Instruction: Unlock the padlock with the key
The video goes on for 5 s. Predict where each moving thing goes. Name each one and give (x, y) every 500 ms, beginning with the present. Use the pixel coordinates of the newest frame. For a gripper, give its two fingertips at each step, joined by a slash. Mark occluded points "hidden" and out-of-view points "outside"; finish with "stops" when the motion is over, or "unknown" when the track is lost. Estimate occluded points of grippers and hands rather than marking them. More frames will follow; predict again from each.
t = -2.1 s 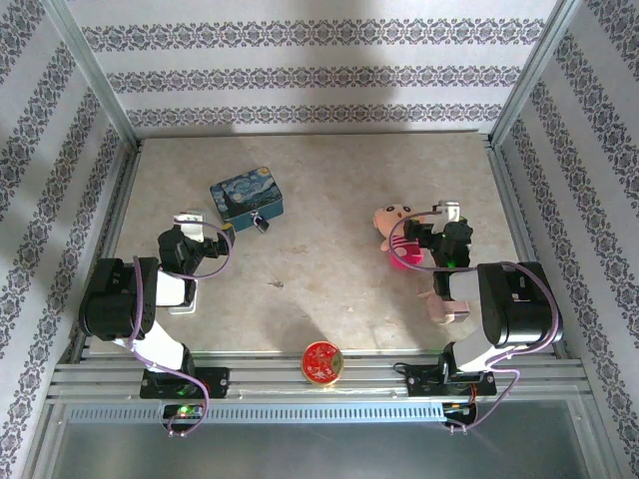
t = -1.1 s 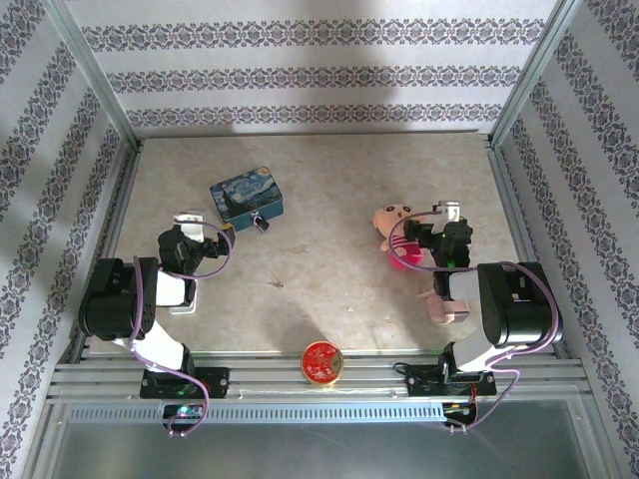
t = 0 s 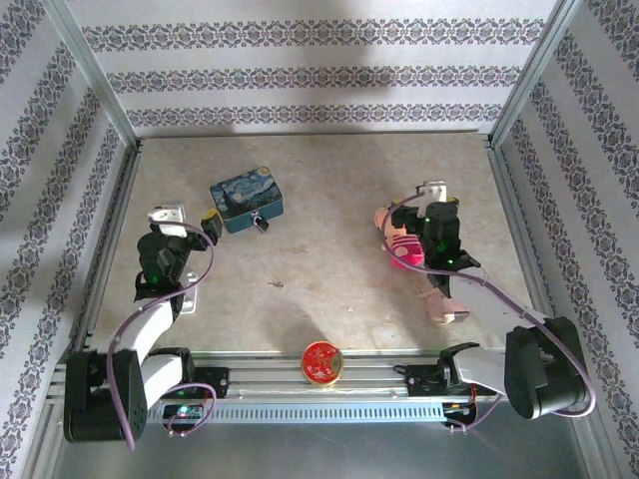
small silver key: (276, 284) (276, 284) (276, 284) hidden hidden hidden hidden (285, 273) hidden hidden hidden
robot's left gripper: (178, 210)/(212, 210) (157, 223)/(190, 211) (155, 234)/(185, 217) (152, 239)/(182, 220) (152, 240)/(182, 222) (154, 242)/(183, 223) (159, 239)/(188, 222) (193, 241)/(214, 228) (247, 250)/(263, 244) (264, 246)/(276, 239) (262, 243)/(274, 242)
robot's right gripper: (401, 201)/(438, 199) (338, 238)/(369, 230) (299, 280)/(325, 272) (285, 283)/(307, 275) (273, 285)/(289, 279) (277, 288)/(288, 283) (285, 281)/(285, 281) (293, 271)/(293, 271) (292, 255)/(292, 255) (291, 249)/(291, 249) (296, 244)/(296, 244)

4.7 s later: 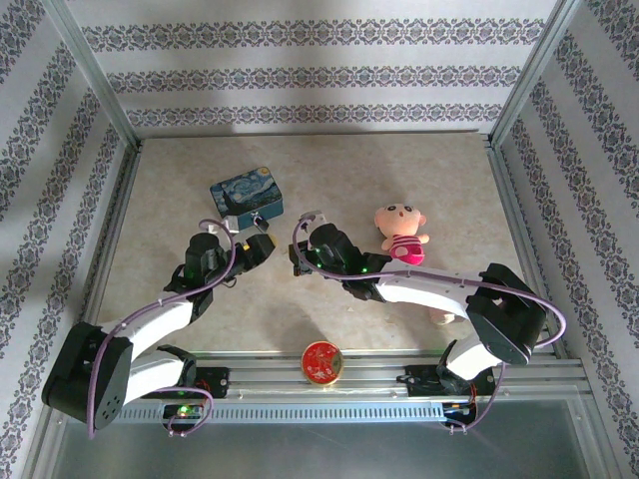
robot's left gripper: (263, 247)/(275, 240) (265, 240)/(276, 244) (283, 243)/(291, 256) (295, 235)/(302, 249) (299, 233)/(302, 240) (299, 238)/(299, 238) (291, 229)/(291, 229) (293, 229)/(293, 229) (295, 230)/(295, 230) (293, 229)/(293, 229) (279, 224)/(292, 240)
robot's right gripper: (291, 247)/(291, 247) (300, 235)/(300, 235) (301, 229)/(301, 229) (301, 232)/(301, 232) (300, 233)/(300, 233) (300, 230)/(300, 230) (310, 226)/(321, 228) (302, 226)/(310, 229) (292, 229)/(299, 232) (297, 231)/(297, 231) (305, 227)/(305, 227)

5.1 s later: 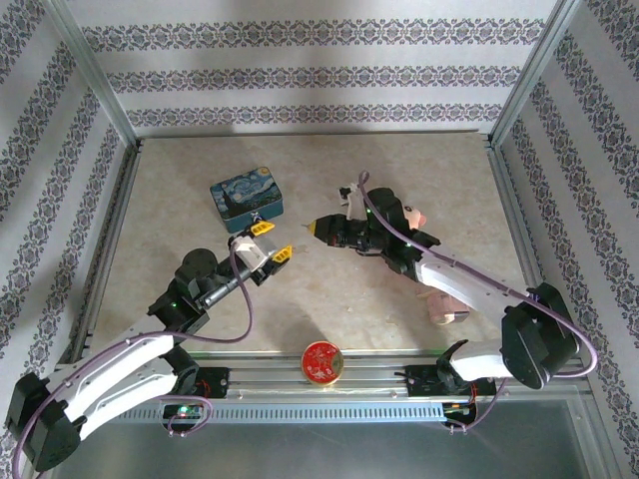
small silver key: (306, 227) (304, 229) (295, 228) (293, 228) (291, 228) (289, 229) (287, 232) (284, 236) (289, 240) stops
robot's left gripper: (275, 227)/(290, 245) (281, 221)/(294, 229) (280, 225)/(287, 228) (284, 225)/(290, 228) (285, 224)/(288, 226) (287, 224)/(287, 225) (281, 226)/(281, 226) (279, 232)/(279, 232) (285, 235)/(286, 235) (286, 234)/(286, 234) (278, 225)/(283, 233)
robot's right gripper: (311, 228)/(311, 228) (309, 231)/(309, 231) (300, 230)/(300, 230) (297, 228)/(297, 228) (294, 230)/(294, 230) (293, 229)/(293, 229) (296, 230)/(296, 228) (305, 236)/(308, 228) (291, 244)/(292, 235) (289, 240)/(289, 240) (291, 242)/(291, 242)

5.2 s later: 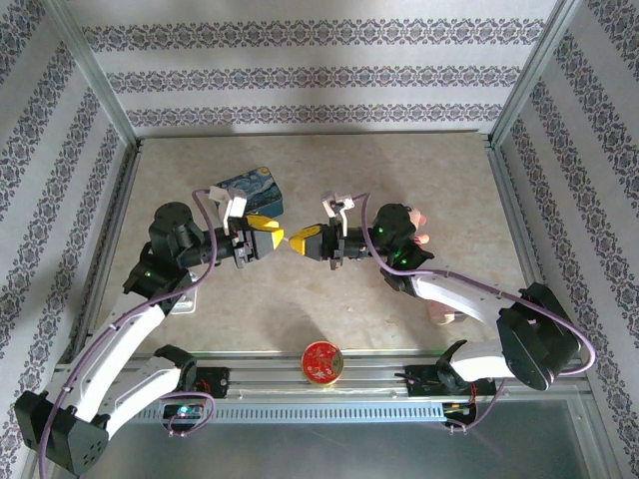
small silver key: (289, 239) (298, 238) (316, 242) (328, 246) stops
robot's left gripper: (278, 225)/(283, 232) (259, 212)/(279, 220) (234, 221)/(266, 214) (240, 247)/(273, 239) (244, 244)/(276, 234) (238, 244)/(268, 233) (241, 241)/(269, 230) (247, 234)/(274, 223) (243, 229)/(269, 217) (243, 235)/(264, 225) (247, 232)/(266, 224)
robot's right gripper: (291, 242)/(291, 242) (299, 237)/(299, 237) (323, 245)/(323, 245) (328, 250)/(328, 250) (333, 248)/(333, 248) stops

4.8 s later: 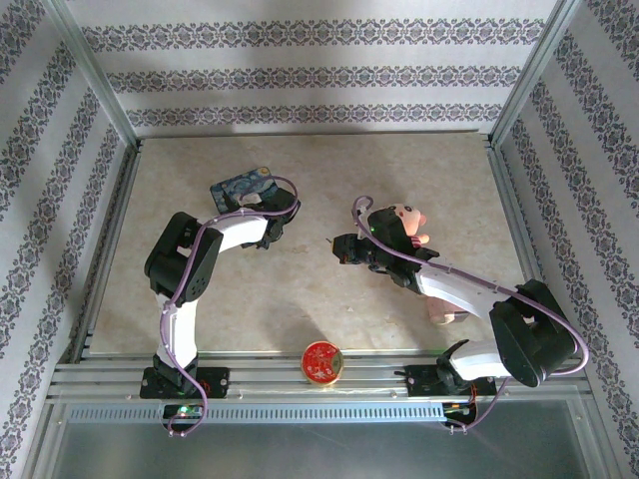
small silver key: (330, 242) (331, 244) (332, 246) (332, 251) (339, 268) (342, 276) hidden hidden hidden hidden hidden
blue painted tin box: (247, 200) (247, 200) (248, 200) (253, 204) (266, 218) (275, 226) (278, 227) stops
robot's left gripper: (244, 235)/(263, 227) (248, 229)/(266, 222) (257, 226)/(263, 223) (263, 233)/(270, 230) (285, 252)/(293, 249) (290, 259)/(297, 256) (295, 259)/(302, 255) stops
robot's right gripper: (333, 244)/(333, 244) (332, 244)/(332, 244) (333, 245)/(333, 245) (333, 255)/(333, 255) (342, 274)/(342, 274) (339, 281)/(339, 281) (332, 285)/(332, 285) (312, 275)/(312, 275) (313, 274)/(313, 274) (312, 269)/(312, 269) (311, 269)/(311, 269)

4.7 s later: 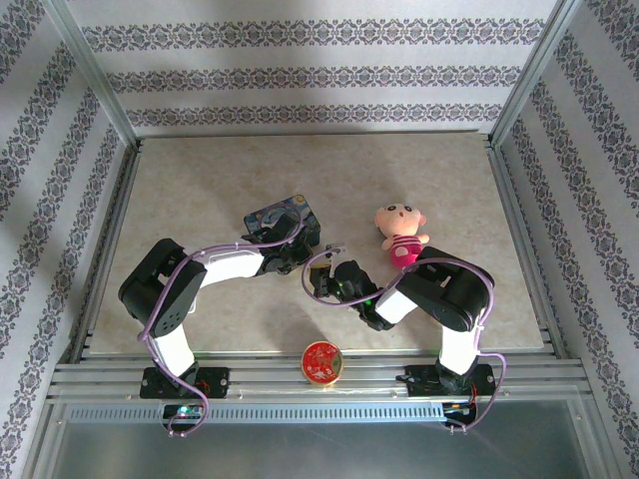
robot's right gripper: (312, 269)/(312, 269) (311, 268)/(311, 268) (309, 266)/(309, 266) (310, 263)/(310, 263) (311, 261)/(311, 261) (309, 261)/(309, 261) (313, 259)/(313, 259) (315, 258)/(315, 258) stops

